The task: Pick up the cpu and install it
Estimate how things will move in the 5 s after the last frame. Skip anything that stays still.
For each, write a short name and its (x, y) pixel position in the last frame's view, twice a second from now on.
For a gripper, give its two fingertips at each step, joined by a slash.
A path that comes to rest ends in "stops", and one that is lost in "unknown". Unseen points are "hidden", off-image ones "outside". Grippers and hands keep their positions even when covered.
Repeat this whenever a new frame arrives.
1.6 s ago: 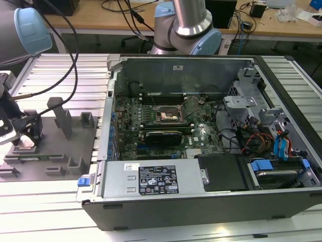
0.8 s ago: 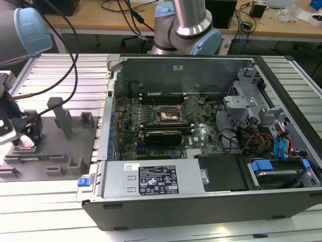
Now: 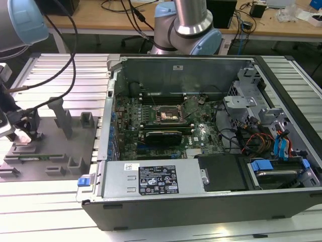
silver square CPU chip: (23, 138) (21, 136) (20, 134) (18, 132) (16, 130) (14, 128) (11, 124) (8, 121) (6, 118) (5, 117) (3, 115)
gripper: (37, 139)/(19, 140) (37, 138)/(19, 140) (35, 136)/(17, 137) (33, 133)/(15, 135) (31, 131)/(13, 132) (29, 128)/(11, 130) (26, 124)/(7, 126) (24, 121)/(5, 123) (23, 119)/(3, 121) (22, 118)/(2, 119) (20, 115)/outside

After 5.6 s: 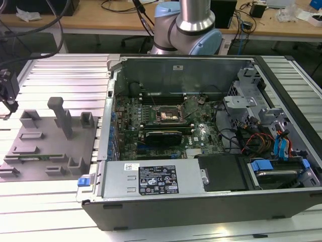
silver square CPU chip: (1, 112) (0, 107) (0, 104) hidden hidden hidden hidden hidden hidden hidden hidden
gripper: (18, 112)/outside (14, 108)/outside (12, 105)/outside (9, 101)/outside (5, 95)/outside outside outside outside outside outside outside

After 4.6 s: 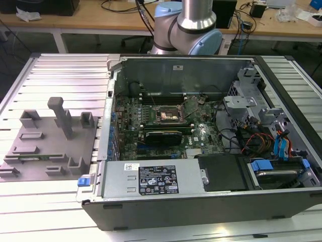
silver square CPU chip: hidden hidden hidden hidden (0, 72) (1, 72) (4, 72) (8, 72) (13, 72) (18, 72) (23, 72)
gripper: outside (1, 76)/outside (7, 76)/outside (10, 76)/outside (15, 76)/outside (20, 76)/outside (25, 76)/(0, 77) (31, 76)/(6, 77) (34, 76)/(10, 77) (39, 76)/(14, 77) (43, 76)/(19, 77)

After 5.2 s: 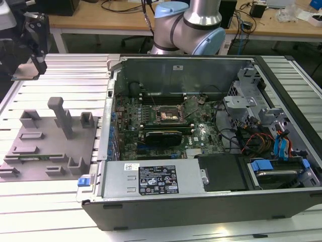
silver square CPU chip: (26, 72) (33, 72) (39, 72) (44, 72) (48, 72) (53, 72) (59, 72) (65, 72) (71, 72) (75, 72) (80, 72)
gripper: (45, 76)/(21, 77) (50, 76)/(26, 77) (57, 76)/(33, 77) (62, 76)/(38, 77) (67, 76)/(43, 77) (71, 76)/(47, 77) (76, 76)/(52, 77) (83, 75)/(59, 77) (87, 75)/(64, 77) (91, 75)/(68, 77) (96, 75)/(73, 76)

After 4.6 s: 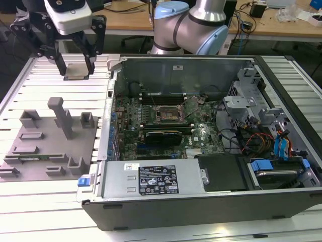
silver square CPU chip: (76, 72) (81, 72) (86, 72) (93, 72) (100, 72) (107, 72) (112, 72) (117, 72) (121, 72) (126, 72) (131, 72)
gripper: (93, 75)/(70, 77) (97, 75)/(74, 76) (102, 75)/(79, 76) (109, 75)/(86, 76) (115, 75)/(93, 76) (122, 75)/(99, 76) (126, 75)/(104, 76) (130, 75)/(108, 76) (134, 75)/(112, 76) (138, 75)/(116, 76) (143, 75)/(121, 76)

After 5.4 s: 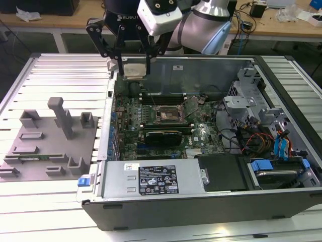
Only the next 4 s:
silver square CPU chip: (135, 72) (143, 72) (150, 72) (158, 72) (166, 72) (165, 74) (164, 76) (164, 78) (164, 79)
gripper: (147, 75)/(125, 76) (152, 75)/(130, 76) (160, 75)/(139, 76) (170, 75)/(148, 76) (176, 75)/(154, 76) (176, 76)/(154, 77) (175, 79)/(154, 80) (174, 81)/(154, 83) (173, 82)/(153, 83)

